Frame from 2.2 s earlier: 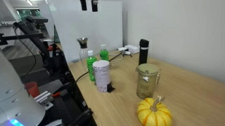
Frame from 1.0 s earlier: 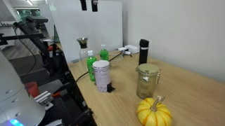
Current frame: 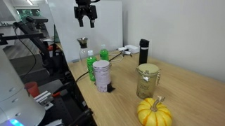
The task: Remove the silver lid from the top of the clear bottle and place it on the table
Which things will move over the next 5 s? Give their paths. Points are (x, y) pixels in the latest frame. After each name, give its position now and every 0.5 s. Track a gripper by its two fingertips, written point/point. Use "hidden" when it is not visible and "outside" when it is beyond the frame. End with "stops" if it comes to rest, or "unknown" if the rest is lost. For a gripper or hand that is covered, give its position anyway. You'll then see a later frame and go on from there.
gripper: (93, 28)/(82, 27) (93, 27)/(83, 27) (91, 28)/(80, 28) (89, 29)/(78, 29) (86, 32)/(76, 32) (85, 34)/(75, 34) (83, 38)/(73, 37) (83, 39)/(76, 38) (86, 38)/(78, 38) (85, 39)/(79, 38) (83, 39)/(81, 39)

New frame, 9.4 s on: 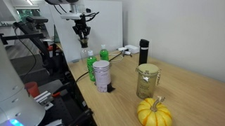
round silver lid: (84, 40) (84, 40) (85, 39) (86, 38) (90, 33) (99, 29) (106, 37) (109, 49) (112, 60) (112, 62) (113, 66)
gripper: (86, 40)/(82, 40) (85, 40)/(84, 40) (85, 39)/(84, 39) (87, 36)/(86, 36) (91, 31)/(90, 31) (100, 26)/(99, 26) (108, 34)/(108, 34) (109, 47)/(108, 47) (112, 58)/(111, 58) (113, 59)/(112, 59) (113, 62)/(113, 62)

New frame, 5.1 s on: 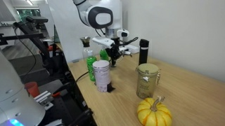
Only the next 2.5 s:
round silver lid: (114, 66) (118, 72) (120, 76) stops
gripper: (114, 64)/(113, 63) (120, 73)/(120, 72) (122, 74)/(121, 74) (125, 75)/(120, 72) (128, 64)/(118, 60) (124, 52)/(113, 50)

